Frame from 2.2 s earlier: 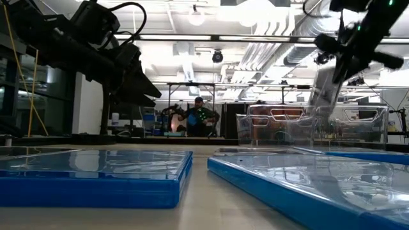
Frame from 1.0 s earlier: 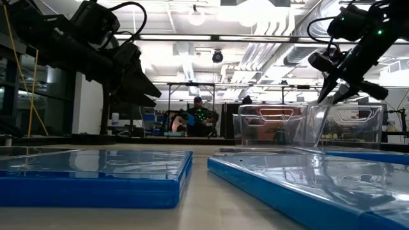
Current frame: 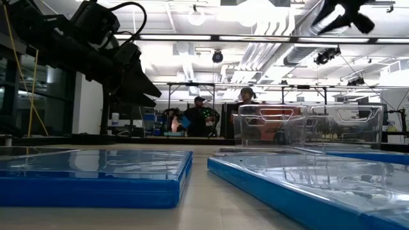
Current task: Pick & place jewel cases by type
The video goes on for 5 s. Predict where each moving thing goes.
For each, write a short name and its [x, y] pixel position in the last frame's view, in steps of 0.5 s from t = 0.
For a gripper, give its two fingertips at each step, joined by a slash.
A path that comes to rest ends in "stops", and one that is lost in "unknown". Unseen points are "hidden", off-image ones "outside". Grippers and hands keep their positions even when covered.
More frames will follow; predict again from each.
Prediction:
robot's left gripper: [159, 92]/[164, 81] [160, 91]/[164, 79] [160, 91]/[164, 78] [160, 91]/[163, 77] [158, 88]/[160, 69] [155, 92]/[158, 70] [169, 104]/[177, 81] [198, 112]/[209, 90] [198, 126]/[210, 105] [197, 127]/[209, 106] [186, 138]/[199, 120]
robot's right gripper: [310, 26]/[315, 33] outside/[299, 7] [279, 7]/[283, 17] [324, 48]/[334, 54] [303, 68]/[316, 74] [277, 96]/[290, 101] [282, 126]/[294, 130] [290, 144]/[303, 149] [294, 145]/[308, 150] [288, 142]/[301, 148] [275, 139]/[287, 145]

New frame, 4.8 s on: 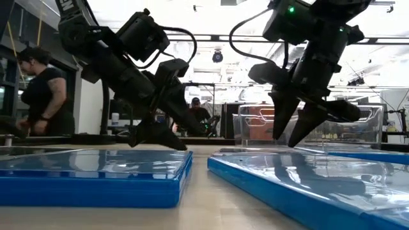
blue Blu-ray case: [361, 155] [361, 155] [361, 155] [361, 155] [365, 155] [367, 155] stops
robot's left gripper: [190, 134]/[203, 116] [187, 138]/[199, 120] [187, 138]/[200, 120] [187, 138]/[200, 120] [187, 138]/[200, 121] [187, 138]/[200, 121] [188, 137]/[202, 119] [188, 136]/[204, 114] [195, 141]/[212, 116] [208, 152]/[228, 129] [200, 159]/[221, 140]
robot's right gripper: [276, 139]/[288, 145] [279, 140]/[292, 146] [292, 136]/[305, 141] [294, 137]/[307, 142] [320, 151]/[334, 153] [316, 138]/[329, 142] [303, 145]/[317, 149] [299, 149]/[312, 153] [297, 153]/[311, 157] [288, 151]/[303, 156] [278, 146]/[292, 152]

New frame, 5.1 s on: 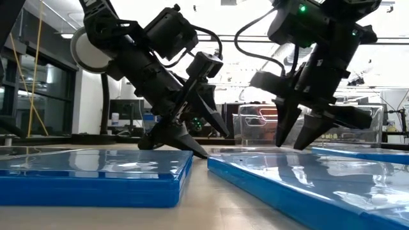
clear jewel case with dark insert: [256, 152] [254, 142] [252, 133] [246, 125] [242, 119] [246, 128] [254, 144] [257, 152] [256, 151] [256, 149] [255, 148]
robot's right gripper: [277, 145]/[291, 151] [275, 139]/[289, 145] [262, 100]/[273, 109] [245, 80]/[255, 92] [254, 92]/[255, 93] [261, 89]/[261, 89] [275, 84]/[275, 84] [283, 118]/[290, 123] [284, 144]/[302, 150] [267, 157]/[286, 167] [263, 127]/[277, 146]

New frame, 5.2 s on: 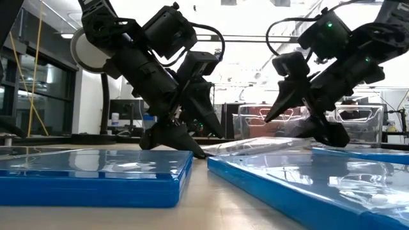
clear jewel case with dark insert: [254, 147] [251, 130] [247, 114] [276, 134] [295, 151] [295, 151] [282, 152] [260, 154] [238, 155] [244, 155] [239, 155]
blue Blu-ray case: [369, 155] [369, 155] [369, 155] [371, 155] [373, 155] [373, 155] [367, 154] [357, 154] [348, 154] [349, 154] [352, 155]
robot's left gripper: [199, 162]/[217, 145] [199, 162]/[217, 144] [205, 159]/[223, 141] [205, 159]/[223, 141] [215, 151]/[232, 131] [220, 146]/[236, 127] [215, 150]/[230, 131] [234, 131]/[244, 109] [237, 125]/[246, 101] [223, 140]/[233, 119] [206, 156]/[217, 138]
robot's right gripper: [265, 119]/[277, 140] [255, 85]/[263, 110] [262, 86]/[271, 111] [260, 82]/[268, 108] [265, 99]/[277, 122] [290, 129]/[307, 148] [291, 131]/[308, 150] [276, 134]/[292, 154] [231, 133]/[245, 150] [248, 117]/[262, 132] [289, 141]/[303, 148]

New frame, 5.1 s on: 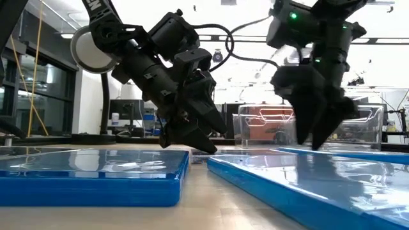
clear jewel case with dark insert: [238, 155] [240, 155] [231, 153] [231, 153] [231, 153] [231, 153] [231, 153] [231, 153] [230, 153] stops
blue Blu-ray case: [352, 155] [361, 155] [361, 155] [361, 155] [361, 155] [361, 155] [361, 155] [361, 155] [361, 155] [358, 155] [356, 155]
robot's left gripper: [206, 156]/[216, 139] [213, 150]/[223, 131] [206, 115]/[219, 96] [172, 131]/[193, 115] [164, 140]/[188, 124] [172, 146]/[196, 130] [173, 155]/[198, 138] [172, 158]/[197, 141] stops
robot's right gripper: [304, 146]/[317, 151] [326, 141]/[339, 144] [288, 108]/[303, 117] [271, 126]/[289, 135] [260, 130]/[277, 138] [262, 143]/[280, 154] [262, 144]/[280, 157] [259, 150]/[278, 164] [260, 154]/[278, 167] [255, 153]/[273, 167] [233, 142]/[249, 157]

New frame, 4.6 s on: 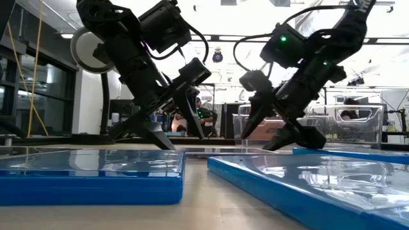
clear jewel case with dark insert: [228, 153] [228, 151] [227, 148] [226, 142] [226, 136] [225, 126] [224, 119] [232, 114] [235, 115] [236, 117] [238, 118]
robot's left gripper: [173, 158]/[198, 142] [173, 158]/[197, 143] [174, 158]/[197, 143] [179, 155]/[201, 140] [180, 153]/[202, 137] [184, 151]/[205, 134] [193, 146]/[214, 127] [207, 137]/[226, 116] [206, 137]/[225, 117] [207, 136]/[224, 117] [206, 131]/[222, 111]
robot's right gripper: [249, 153]/[267, 168] [232, 138]/[247, 153] [236, 124]/[251, 141] [239, 103]/[253, 122] [241, 102]/[255, 122] [231, 79]/[243, 101] [224, 70]/[235, 93] [225, 71]/[236, 95] [230, 87]/[239, 104] [234, 94]/[240, 103] [239, 98]/[239, 98]

